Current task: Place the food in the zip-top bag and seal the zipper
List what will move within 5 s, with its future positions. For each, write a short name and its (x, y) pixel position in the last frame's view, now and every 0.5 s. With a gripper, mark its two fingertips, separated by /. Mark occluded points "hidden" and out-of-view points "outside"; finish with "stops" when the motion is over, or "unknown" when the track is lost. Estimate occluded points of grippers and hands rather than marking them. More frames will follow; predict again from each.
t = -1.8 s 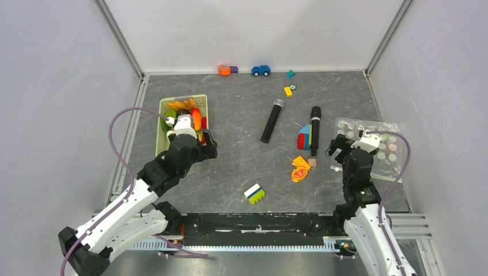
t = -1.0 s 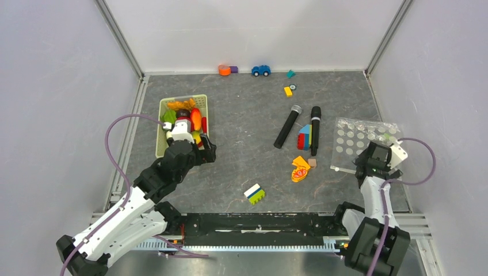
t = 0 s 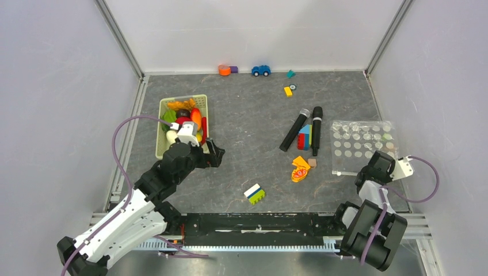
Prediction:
clear dotted zip-top bag: (364, 148) (360, 147) (331, 136) (304, 126) (289, 135) (277, 143) (276, 145) (275, 146) (272, 147) (268, 149) (265, 147)
robot's left gripper: (204, 149)/(223, 150) (208, 149)/(226, 150) (211, 149)/(229, 151) (216, 150)/(233, 153) (224, 146)/(241, 143) (234, 139)/(249, 136) (239, 137)/(252, 133) (252, 136)/(252, 136) (248, 138)/(248, 138) (246, 140)/(246, 140) (243, 141)/(243, 141)
robot's right gripper: (374, 175)/(374, 175) (379, 162)/(379, 162) (369, 116)/(369, 116) (288, 128)/(288, 128) (258, 145)/(258, 145) (256, 145)/(256, 145) (253, 147)/(253, 147) (253, 150)/(253, 150) (250, 157)/(268, 142) (252, 158)/(271, 144) (261, 151)/(281, 142)

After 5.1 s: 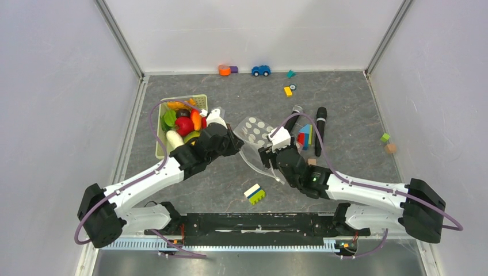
clear dotted zip-top bag: (264, 147) (258, 132) (254, 129) (244, 132) (240, 138) (252, 142) (263, 135) (262, 127) (268, 134) (267, 135) (265, 130)
black microphone with silver head: (288, 127) (286, 126) (281, 124) (275, 122) (272, 120) (278, 119) (288, 120) (297, 124) stops
robot's left gripper: (243, 142)/(243, 142) (235, 139)/(236, 139) (219, 140)/(228, 138) (221, 142)/(238, 140) (214, 150)/(233, 147) (237, 150)/(241, 150) (238, 144)/(239, 144) (238, 140)/(238, 140) (248, 146)/(254, 147) (246, 141)/(264, 146) (207, 144)/(228, 142)
robot's right gripper: (262, 151)/(280, 142) (273, 126)/(273, 126) (273, 125)/(273, 125) (243, 132)/(243, 132) (249, 131)/(249, 131) (264, 134)/(264, 134) (281, 123)/(281, 123) (273, 109)/(273, 109) (278, 116)/(278, 116) (278, 114)/(278, 114) (281, 113)/(281, 113)

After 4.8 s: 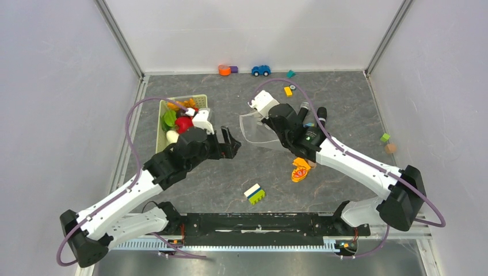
yellow toy fruit: hidden (194, 141) (194, 141) (194, 142) (194, 142) (193, 140) (211, 126) (235, 123) (258, 123) (264, 127) (266, 133)
robot's left gripper: (219, 143)/(239, 143) (182, 139)/(201, 130) (184, 139)/(201, 130) (185, 143)/(202, 134) (190, 144)/(204, 137) (190, 142)/(204, 135) (196, 126)/(210, 119) (247, 128)/(261, 129) (254, 125)/(270, 127) (249, 126)/(270, 128) (248, 129)/(268, 132)
robot's right gripper: (280, 113)/(280, 113) (282, 112)/(282, 112) (284, 112)/(284, 112) (284, 112)/(284, 112) (285, 112)/(285, 112) (284, 112)/(284, 112) (283, 112)/(283, 112) (276, 110)/(276, 110) (271, 110)/(271, 110) stops

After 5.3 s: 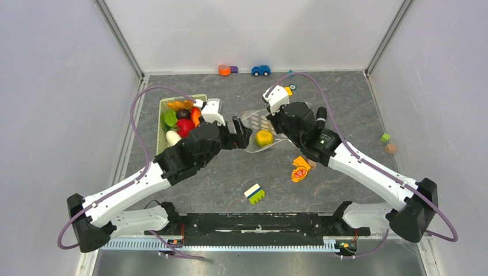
clear dotted zip-top bag: (266, 130) (264, 131) (264, 131) (264, 131) (264, 131) (264, 131) (264, 131) (263, 132) (262, 136) (262, 139) (261, 142)
yellow toy fruit: (264, 138) (267, 138) (268, 139) (269, 139) (269, 139) (269, 139) (269, 139) (266, 141) (257, 145) stops
white toy radish with green leaves: (172, 133) (173, 135) (175, 137) (176, 138) (176, 139) (175, 137) (170, 127) (187, 110) (233, 112) (257, 118) (255, 130)
robot's left gripper: (229, 129)/(251, 130) (182, 140)/(203, 131) (164, 146)/(182, 134) (166, 150)/(182, 139) (169, 151)/(184, 141) (174, 149)/(184, 143) (173, 140)/(183, 133) (183, 124)/(192, 119) (239, 127)/(248, 131) (252, 137)/(259, 148) (251, 136)/(259, 147)
robot's right gripper: (272, 112)/(272, 112) (272, 113)/(272, 113) (272, 113)/(272, 113) (272, 113)/(272, 113) (272, 113)/(272, 113) (272, 113)/(272, 113) (273, 113)/(273, 113) (272, 113)/(272, 113) (261, 118)/(261, 118) (258, 121)/(258, 121) (255, 126)/(255, 126)

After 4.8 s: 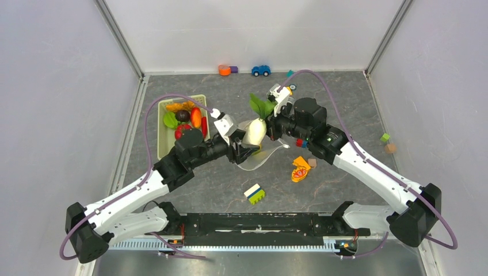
clear dotted zip-top bag: (262, 143) (260, 140) (256, 140) (261, 143) (263, 144) (262, 143) (261, 143) (261, 142) (253, 138) stops
yellow toy fruit: (254, 146) (254, 140) (252, 141) (259, 140) (262, 139) (260, 141) (260, 142) (261, 137) (248, 138) (246, 139) (250, 137)
white toy radish with green leaves: (258, 124) (251, 140) (249, 144) (256, 150) (259, 154) (256, 153) (256, 153) (254, 150) (242, 140) (243, 135) (249, 134)
robot's left gripper: (252, 134)/(259, 146) (247, 136)/(258, 150) (240, 133)/(255, 149) (223, 136)/(241, 141) (225, 145)/(243, 148) (228, 154)/(242, 158) (239, 166)/(252, 168) (246, 163)/(252, 163) (234, 140)/(234, 140) (231, 119)/(231, 119) (235, 125)/(235, 125)

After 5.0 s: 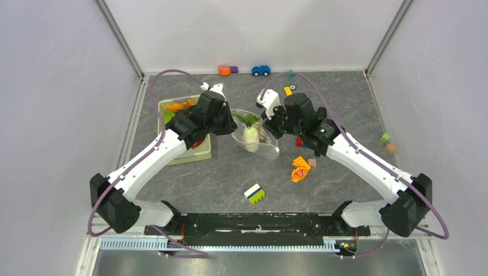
robot's left gripper: (236, 126)/(236, 126) (233, 129)/(236, 128) (204, 126)/(226, 123) (171, 141)/(190, 131) (171, 137)/(187, 127) (177, 143)/(193, 133) (182, 142)/(194, 135) (188, 122)/(195, 117) (227, 117)/(237, 115) (170, 131)/(188, 119) (170, 145)/(186, 134)

